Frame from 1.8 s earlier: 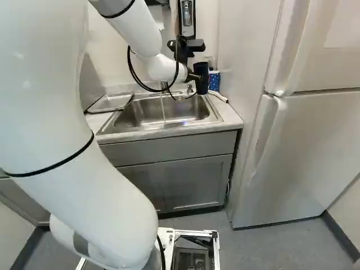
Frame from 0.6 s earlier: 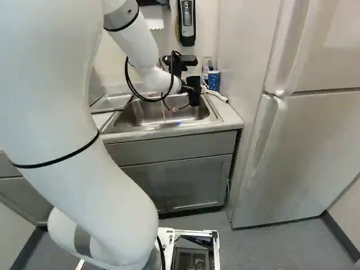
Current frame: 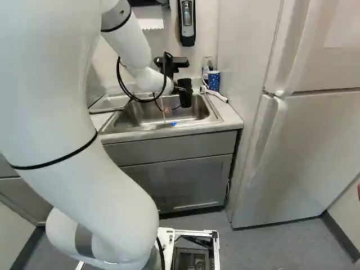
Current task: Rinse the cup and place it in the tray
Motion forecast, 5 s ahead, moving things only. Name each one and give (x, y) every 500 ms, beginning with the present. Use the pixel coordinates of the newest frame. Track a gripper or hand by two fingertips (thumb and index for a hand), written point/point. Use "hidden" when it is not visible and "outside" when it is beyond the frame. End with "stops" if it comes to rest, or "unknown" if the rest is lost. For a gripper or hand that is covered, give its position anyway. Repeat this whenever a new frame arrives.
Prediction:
dark blue cup: (185, 93) (178, 97) (172, 100) (168, 104) (165, 106) (164, 106) (163, 106) stops
black robot gripper: (181, 88)/(188, 92) (173, 92)/(182, 95) (167, 95)/(178, 98) (162, 99)/(174, 101) (159, 101)/(171, 102) (158, 102)/(170, 102) (157, 102)/(169, 102) stops
human hand on the left: outside outside outside outside outside outside outside outside outside (359, 174)/(356, 184) (359, 161)/(354, 175)
human hand on the right: outside outside outside outside outside outside outside outside outside (359, 205)/(359, 213) (359, 194)/(358, 199)

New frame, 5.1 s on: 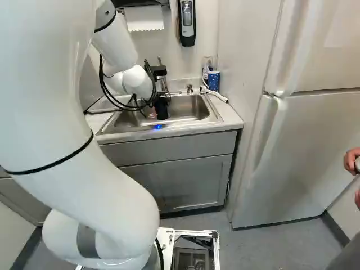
gray game controller: (359, 168) (359, 167) (359, 165) (359, 165) (358, 164) (358, 162) stops
human hand on the left: (359, 157)/(353, 173) (359, 153)/(350, 170) (359, 149)/(348, 167) (359, 147)/(346, 165) (359, 144)/(344, 162) (359, 141)/(342, 159) (359, 138)/(341, 156) stops
human hand on the right: (359, 191)/(357, 196) outside (359, 189)/(357, 191) (359, 186)/(354, 188) (356, 182)/(350, 186) (355, 173)/(348, 179) (359, 169)/(347, 174) stops

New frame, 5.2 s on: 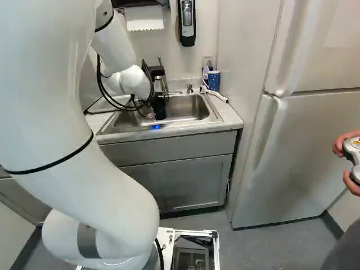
dark blue cup: (159, 106) (151, 102) (143, 99) (136, 95) (135, 89) (133, 83) (133, 82) (133, 81) stops
black robot gripper: (152, 101)/(165, 102) (144, 98)/(158, 98) (136, 95)/(150, 95) (129, 91)/(143, 90) (127, 84)/(142, 84) (126, 79)/(141, 78) (126, 77)/(141, 78) (126, 76)/(140, 79) (127, 74)/(140, 81) (128, 73)/(139, 84) (130, 72)/(137, 85)
human hand on the left: (359, 135)/(339, 153) (359, 135)/(337, 154) (358, 135)/(335, 155) (358, 134)/(333, 155) (357, 133)/(330, 154) (357, 132)/(331, 154) (358, 133)/(333, 155) (359, 135)/(335, 156) (359, 137)/(338, 157) (359, 139)/(340, 159) (359, 140)/(341, 160)
human hand on the right: (359, 169)/(346, 172) (359, 169)/(344, 173) (358, 169)/(341, 173) (356, 168)/(339, 173) (353, 164)/(336, 170) (354, 162)/(336, 168) (355, 162)/(338, 169) (357, 163)/(340, 171) (359, 166)/(344, 172) stops

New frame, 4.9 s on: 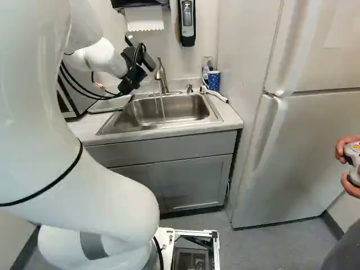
gray game controller: (357, 163) (357, 163) (357, 164) (357, 164) (356, 163) (356, 162) (355, 161) (358, 188) (359, 221) (359, 228) (359, 228)
black robot gripper: (130, 72)/(137, 85) (132, 71)/(135, 86) (133, 70)/(132, 86) (136, 71)/(130, 84) (137, 71)/(127, 83) (137, 71)/(128, 84) (136, 71)/(129, 84) (134, 70)/(132, 86) (132, 71)/(134, 86) (130, 72)/(137, 85) (129, 73)/(138, 83)
human hand on the left: (359, 140)/(341, 160) (359, 140)/(341, 160) (359, 140)/(340, 161) (359, 141)/(340, 161) (359, 140)/(338, 161) (359, 139)/(338, 160) (359, 138)/(338, 160) (359, 167)/(344, 185) (354, 208)/(346, 213) (349, 210)/(345, 214) (350, 211)/(345, 215)
human hand on the right: (359, 168)/(344, 174) (359, 168)/(344, 175) (358, 168)/(344, 175) (358, 168)/(343, 175) (352, 166)/(341, 174) (340, 170)/(342, 175) (334, 174)/(344, 177) (346, 206)/(351, 207) (353, 242)/(357, 240) (344, 244)/(352, 244) (345, 245)/(352, 245)

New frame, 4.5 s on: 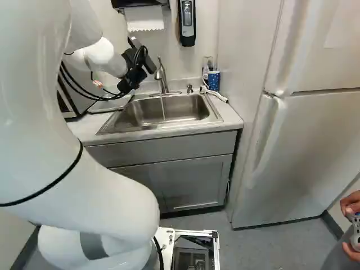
dark blue cup: (133, 79) (133, 80) (133, 80) (133, 80) (133, 81) (129, 81) (122, 80) (115, 79) (114, 83) (115, 88) (116, 93)
black robot gripper: (130, 72)/(137, 85) (129, 73)/(138, 83) (127, 74)/(139, 81) (126, 75)/(141, 79) (126, 77)/(140, 77) (121, 77)/(136, 76) (114, 76)/(129, 76) (107, 76)/(122, 75) (106, 80)/(121, 79) (107, 85)/(122, 84) (108, 90)/(124, 88)
human hand on the left: (349, 210)/(345, 214) (350, 211)/(345, 215) (351, 212)/(346, 216) (352, 214)/(346, 217) (356, 205)/(346, 215) (357, 204)/(345, 215) (356, 207)/(344, 216) (355, 211)/(344, 217) (356, 209)/(345, 218) (356, 207)/(344, 218) (354, 207)/(343, 217)

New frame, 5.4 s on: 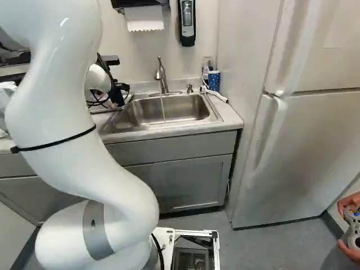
gray game controller: (356, 227) (354, 205) (359, 137) (359, 120) (359, 118) (359, 118) (359, 120) (359, 121) hidden hidden hidden
black robot gripper: (105, 90)/(128, 88) (103, 88)/(129, 87) (102, 83)/(128, 80) (100, 76)/(127, 74) (100, 70)/(130, 68) (105, 66)/(137, 62) (112, 61)/(144, 54) (119, 57)/(151, 49) (125, 56)/(156, 49) (129, 55)/(159, 48) (131, 55)/(161, 48)
human hand on the left: (353, 208)/(343, 217) (352, 190)/(336, 195) (357, 114)/(344, 129) (354, 109)/(350, 116) (357, 102)/(353, 109) (356, 103)/(352, 110) (357, 105)/(353, 112) (358, 105)/(352, 111) (359, 106)/(355, 112) (359, 107)/(358, 113) (359, 107)/(359, 113)
human hand on the right: (339, 241)/(348, 244) (340, 218)/(347, 222) (347, 148)/(343, 154) (356, 131)/(349, 137) (356, 124)/(349, 129) (353, 123)/(346, 130) (354, 124)/(348, 131) (356, 124)/(349, 132) (359, 124)/(352, 132) (359, 129)/(355, 136) (359, 138)/(357, 143)

